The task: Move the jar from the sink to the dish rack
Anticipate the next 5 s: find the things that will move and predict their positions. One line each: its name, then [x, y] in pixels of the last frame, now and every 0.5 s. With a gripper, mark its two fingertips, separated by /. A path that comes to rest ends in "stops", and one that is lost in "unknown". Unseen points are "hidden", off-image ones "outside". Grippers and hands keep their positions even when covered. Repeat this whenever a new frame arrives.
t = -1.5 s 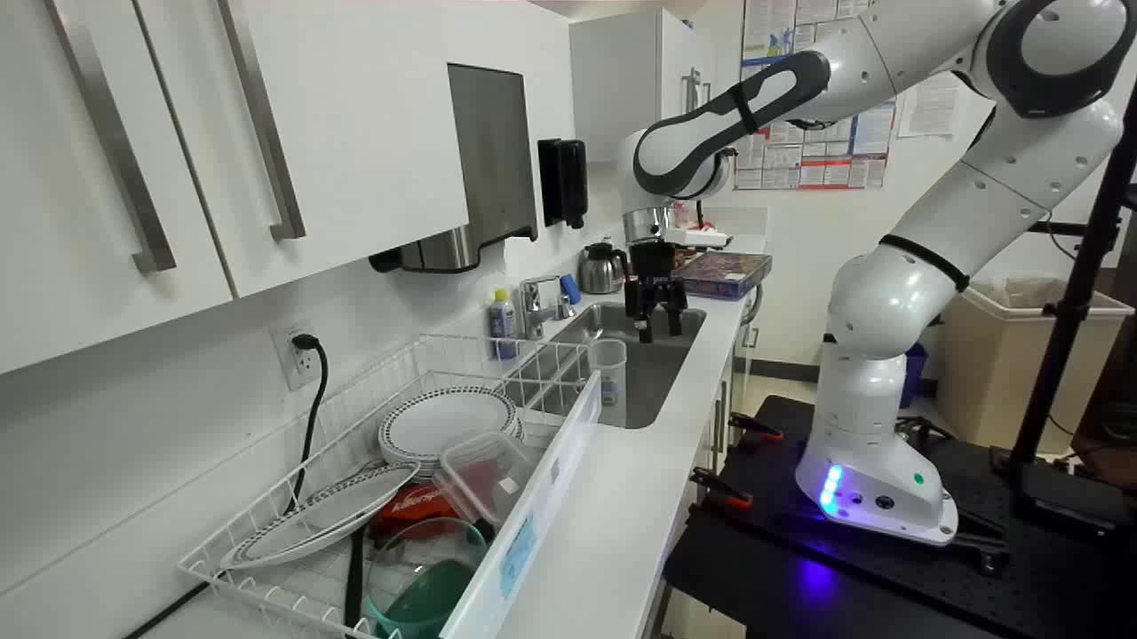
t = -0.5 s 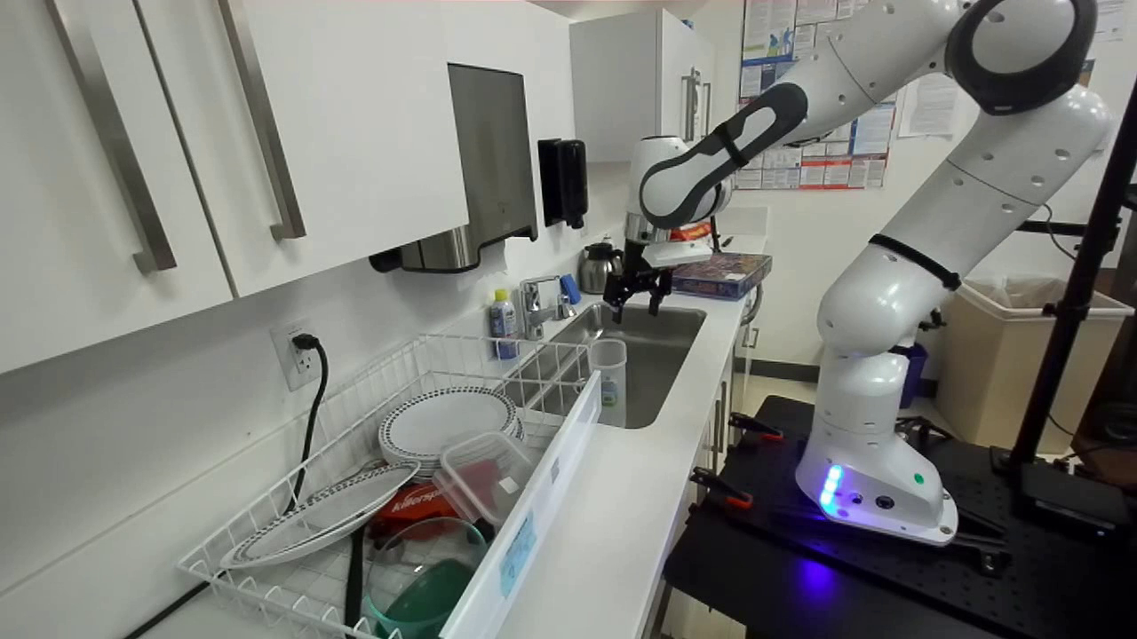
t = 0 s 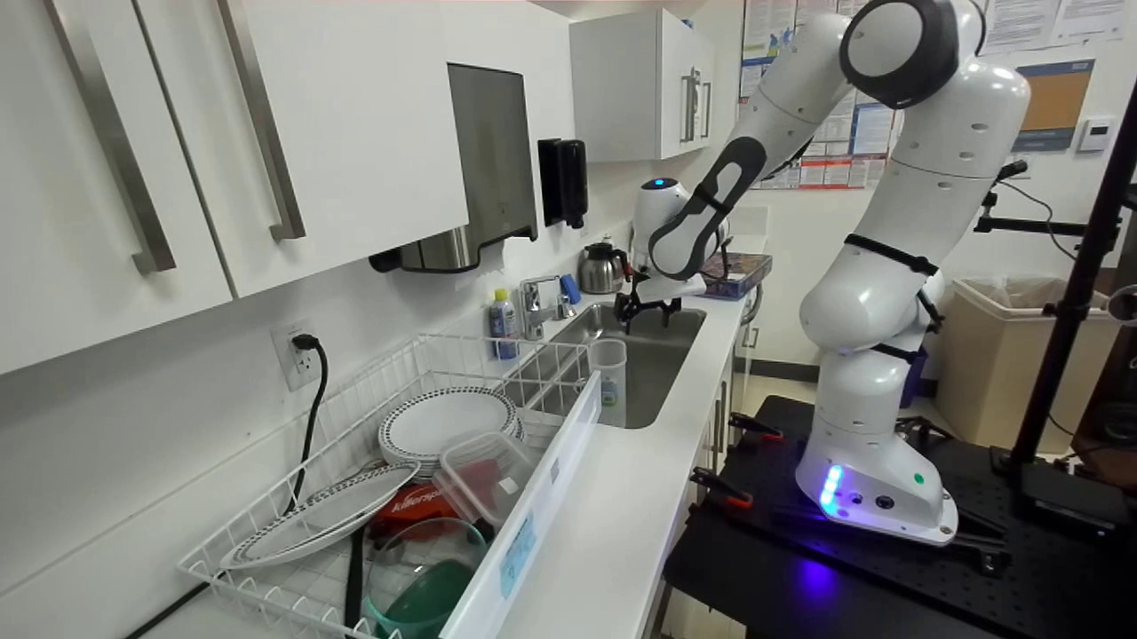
clear plastic jar with label: [608, 385] [608, 385] [608, 385] [608, 385] [608, 385] [608, 385] [608, 385] [609, 383] [613, 374] [617, 347] [620, 317]
gripper: [662, 325]/[627, 331] [672, 326]/[637, 332] [666, 335]/[631, 338] [648, 349]/[613, 351] [639, 352]/[605, 354] [639, 359]/[606, 361] [633, 367]/[617, 369] [624, 367]/[622, 367] [630, 354]/[628, 354] [637, 333]/[635, 332] [642, 299]/[640, 299]

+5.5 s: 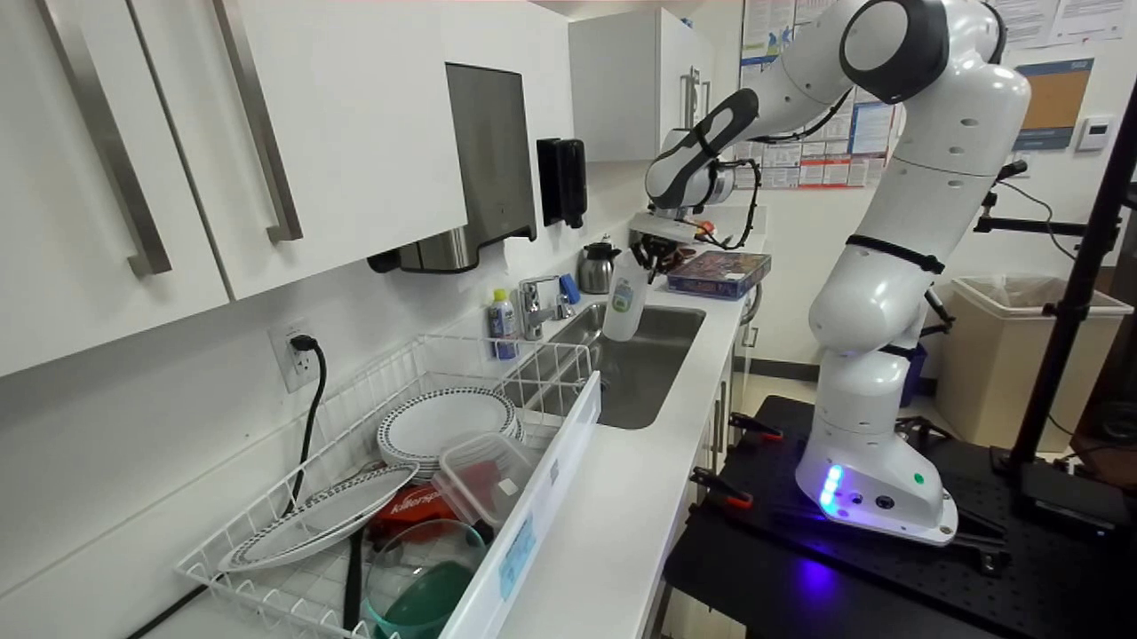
clear plastic jar with label: [627, 296] [617, 291] [614, 267] [601, 252] [578, 248] [550, 254] [510, 302] [495, 346] [490, 358] [477, 399] [477, 420]
gripper: [650, 282]/[648, 282] [643, 282]/[641, 282] [647, 255]/[644, 254] [621, 220]/[619, 218] [603, 225]/[601, 224] [587, 244]/[584, 243] [549, 286]/[546, 285] [535, 330]/[532, 329] [531, 337]/[528, 336] [516, 380]/[513, 380] [517, 384]/[499, 378]

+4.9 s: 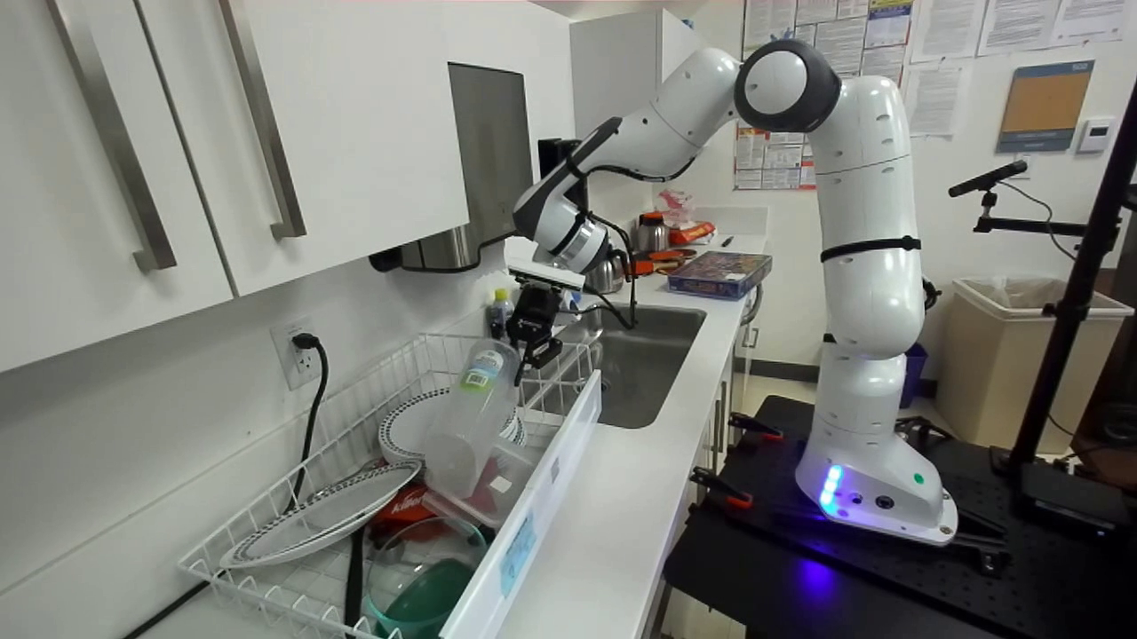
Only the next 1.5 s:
clear plastic jar with label: [471, 417] [495, 427] [513, 435] [512, 435]
gripper: [513, 385]/[503, 382] [528, 362]/[490, 349] [554, 309]/[506, 295] [571, 294]/[523, 284]

